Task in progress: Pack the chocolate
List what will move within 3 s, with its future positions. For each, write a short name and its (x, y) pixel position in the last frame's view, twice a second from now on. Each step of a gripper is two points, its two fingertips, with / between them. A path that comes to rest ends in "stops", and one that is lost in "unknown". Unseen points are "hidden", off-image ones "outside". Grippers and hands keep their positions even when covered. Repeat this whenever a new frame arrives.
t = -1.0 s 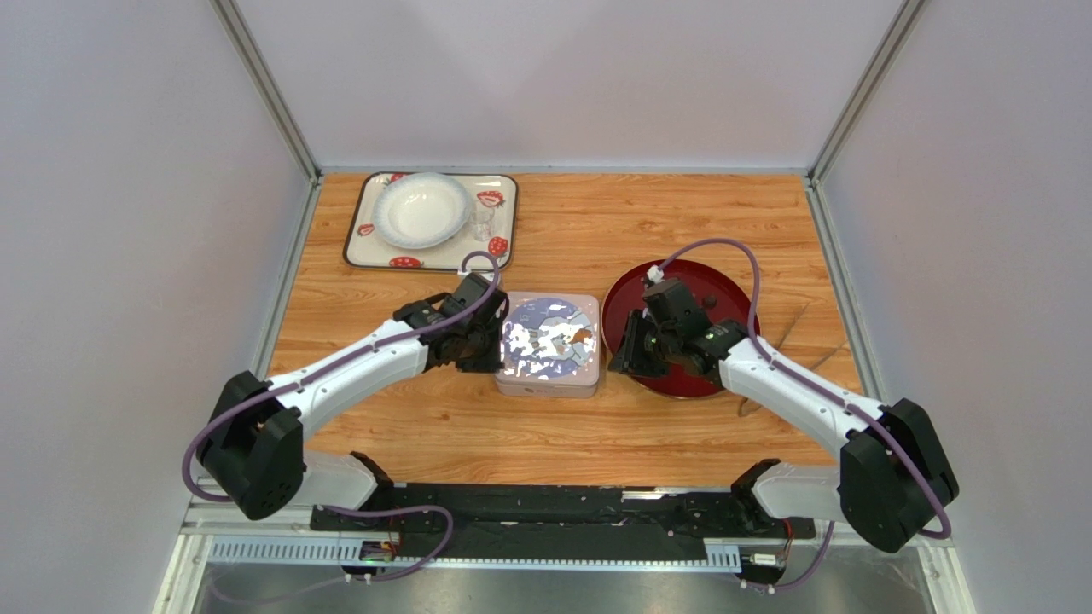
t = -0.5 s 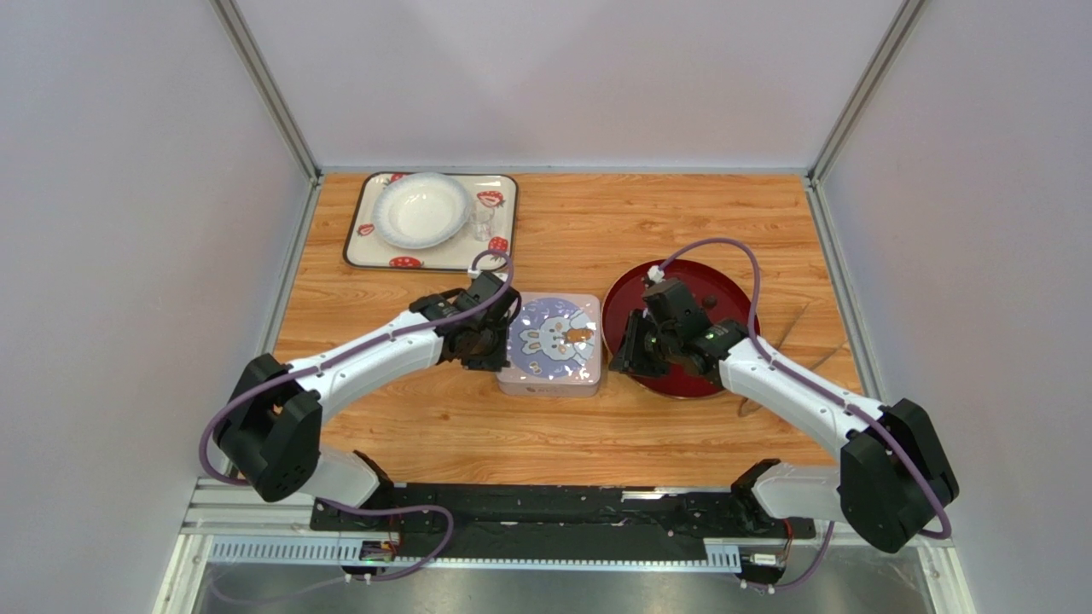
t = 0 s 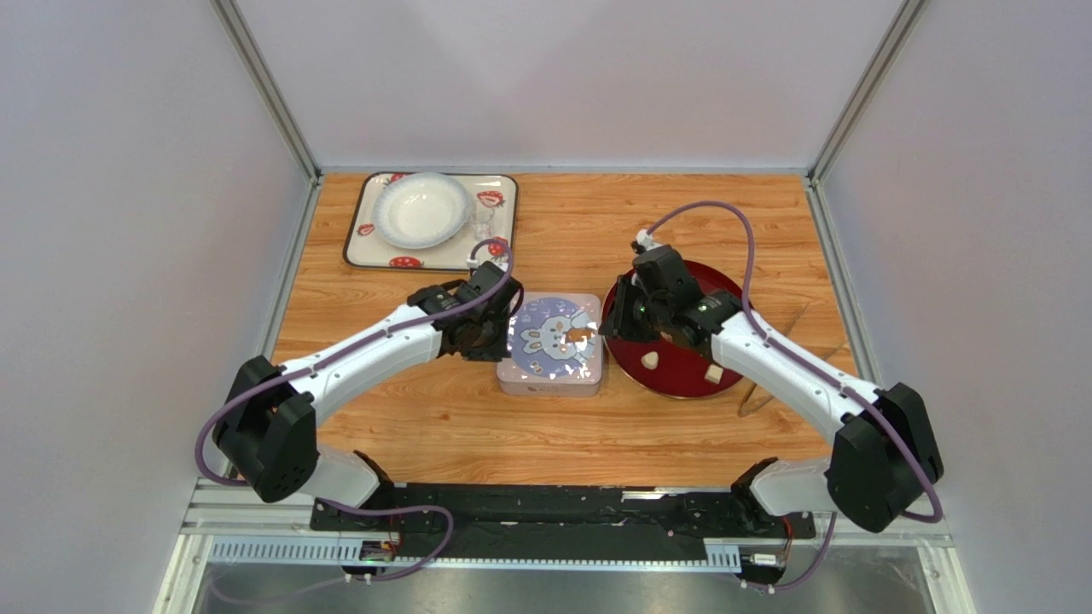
robot's left gripper: (498, 355)/(498, 355) (511, 298)/(511, 298) (511, 302)/(511, 302) (510, 298)/(510, 298) (420, 241)/(451, 234) (316, 292)/(371, 279) (266, 345)/(319, 331)
robot's right gripper: (601, 330)/(608, 331) (591, 297)/(591, 297) (589, 303)/(589, 303) (591, 302)/(591, 302) (675, 229)/(706, 238) (761, 275)/(817, 299) (806, 313)/(862, 339)

